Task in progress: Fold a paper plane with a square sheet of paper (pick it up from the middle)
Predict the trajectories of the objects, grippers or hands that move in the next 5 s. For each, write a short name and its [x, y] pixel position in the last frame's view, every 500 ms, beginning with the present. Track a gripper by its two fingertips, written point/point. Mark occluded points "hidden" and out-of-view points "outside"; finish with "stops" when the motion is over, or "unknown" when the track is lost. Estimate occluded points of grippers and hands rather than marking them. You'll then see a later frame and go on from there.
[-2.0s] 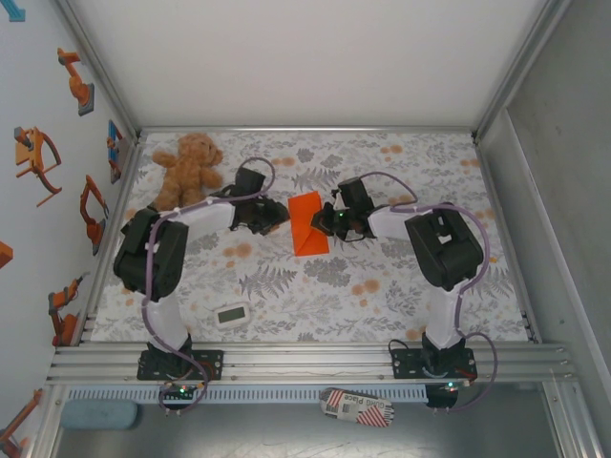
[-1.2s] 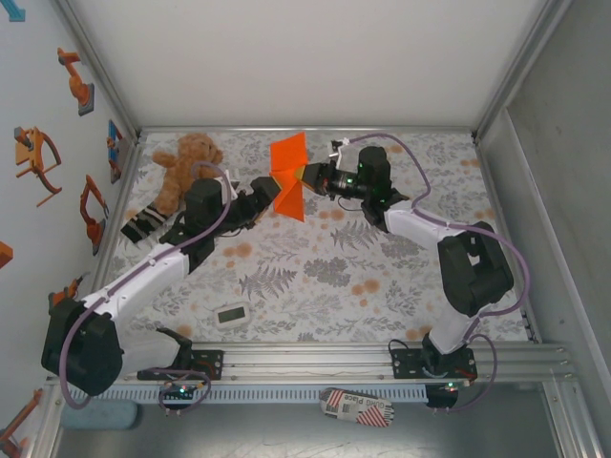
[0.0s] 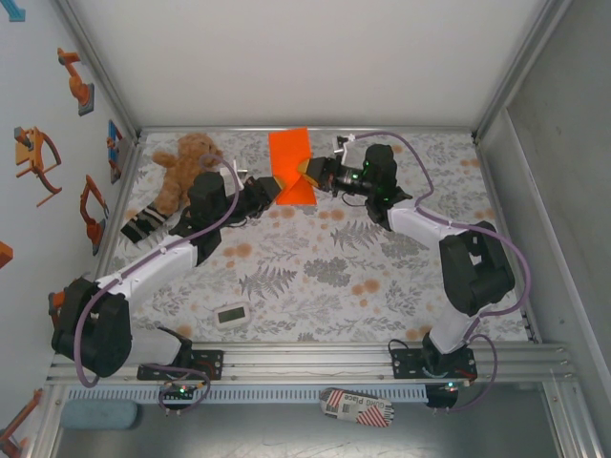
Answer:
orange folded paper sheet: [291, 167] [271, 179] [260, 197] [270, 218] [274, 219] [274, 220] [277, 221] [301, 233] stops
robot's left gripper: [284, 186]/[285, 185] [272, 192]/[273, 192] [257, 207]/[257, 207] [277, 224]/[282, 226] [271, 218]/[294, 216] [218, 229]/[247, 216] [216, 235]/[245, 221] [231, 233]/[257, 219] [258, 240]/[280, 226] [282, 251]/[294, 242] [290, 250]/[296, 245]
robot's right gripper: [298, 168]/[299, 169] [329, 178]/[338, 185] [350, 187]/[369, 196] [362, 193]/[382, 202] [345, 203]/[360, 209] [274, 221]/[285, 224] [272, 227]/[283, 229] [305, 237]/[315, 238] [310, 230]/[315, 232] stops

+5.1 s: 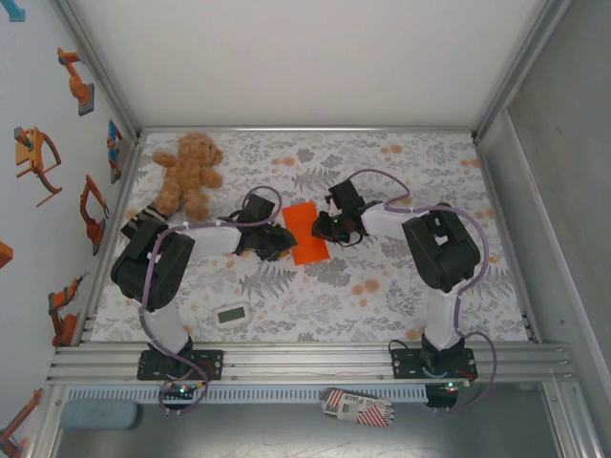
robot's left gripper: [290, 251]/[296, 246] [297, 245]/[301, 242] [295, 236]/[300, 231] [296, 238]/[299, 236] [294, 236]/[294, 236] [292, 234]/[292, 234] [292, 232]/[292, 232] [291, 234]/[291, 234] [280, 234]/[286, 227] [281, 223]/[286, 219] [283, 231]/[286, 229]
robot's right gripper: [313, 234]/[317, 235] [314, 234]/[317, 235] [314, 234]/[317, 235] [314, 234]/[317, 235] [314, 217]/[330, 218] [302, 248]/[323, 234] [297, 258]/[309, 242] [298, 245]/[303, 238] [298, 252]/[298, 251] [293, 258]/[293, 258] [291, 254]/[291, 254]

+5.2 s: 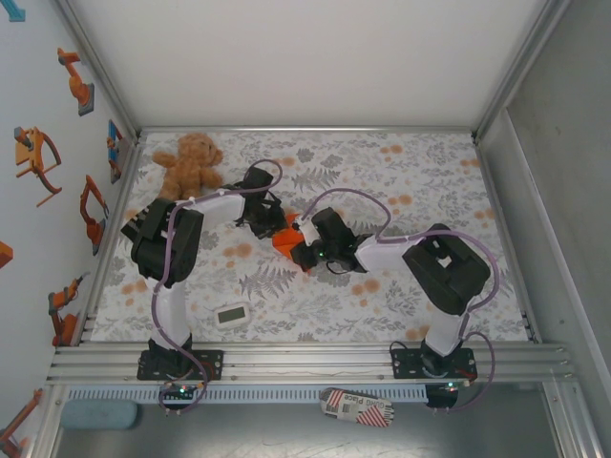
robot's left gripper: [284, 232]/[286, 230] [284, 232]/[286, 230] [285, 231]/[287, 230] [285, 232]/[287, 231] [285, 232]/[287, 231] [285, 232]/[287, 231] [284, 230]/[288, 229] [276, 231]/[279, 229] [288, 245]/[289, 244] stops

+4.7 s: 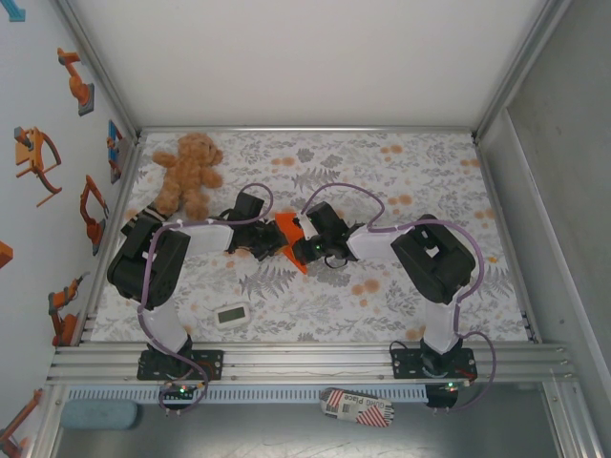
robot's right gripper: [294, 252]/[294, 252] [294, 252]/[294, 252] [295, 250]/[296, 250] [303, 228]/[312, 227] [297, 246]/[297, 246] [294, 251]/[294, 251] [295, 254]/[295, 254] [295, 256]/[295, 256] [300, 261]/[300, 261] [308, 270]/[308, 270] [305, 256]/[305, 256]

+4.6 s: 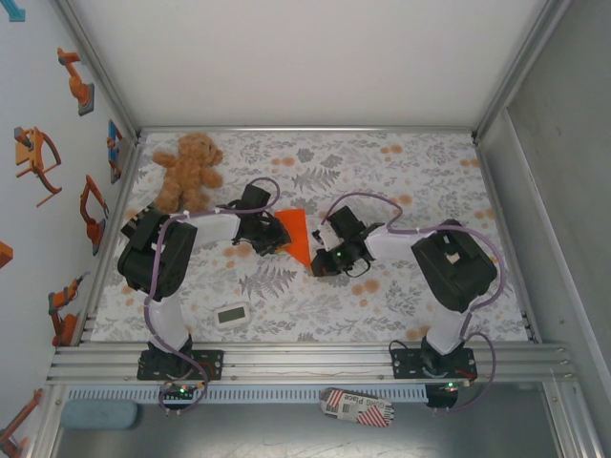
robot's left gripper: [286, 246]/[289, 244] [286, 246]/[289, 244] [288, 239]/[291, 237] [298, 252]/[299, 252] [293, 249]/[294, 249] [267, 229]/[268, 228] [261, 240]/[269, 234] [274, 244]/[282, 236] [279, 241]/[286, 233] stops
robot's right gripper: [312, 273]/[312, 273] [302, 255]/[302, 255] [303, 258]/[303, 258] [304, 257]/[304, 257] [304, 257]/[304, 257] [309, 255]/[309, 255] [301, 235]/[301, 235] [302, 240]/[305, 241] stops

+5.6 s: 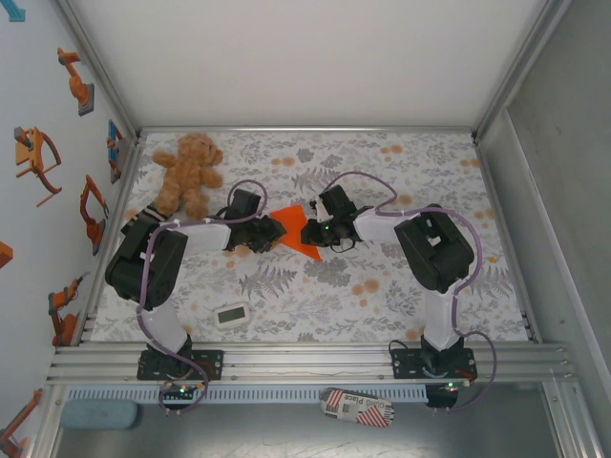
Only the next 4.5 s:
robot's right gripper: [301, 240]/[304, 240] [301, 240]/[304, 240] [302, 240]/[304, 240] [302, 240]/[304, 240] [301, 239]/[304, 240] [310, 236]/[319, 238] [308, 240]/[317, 236] [301, 242]/[308, 238] stops

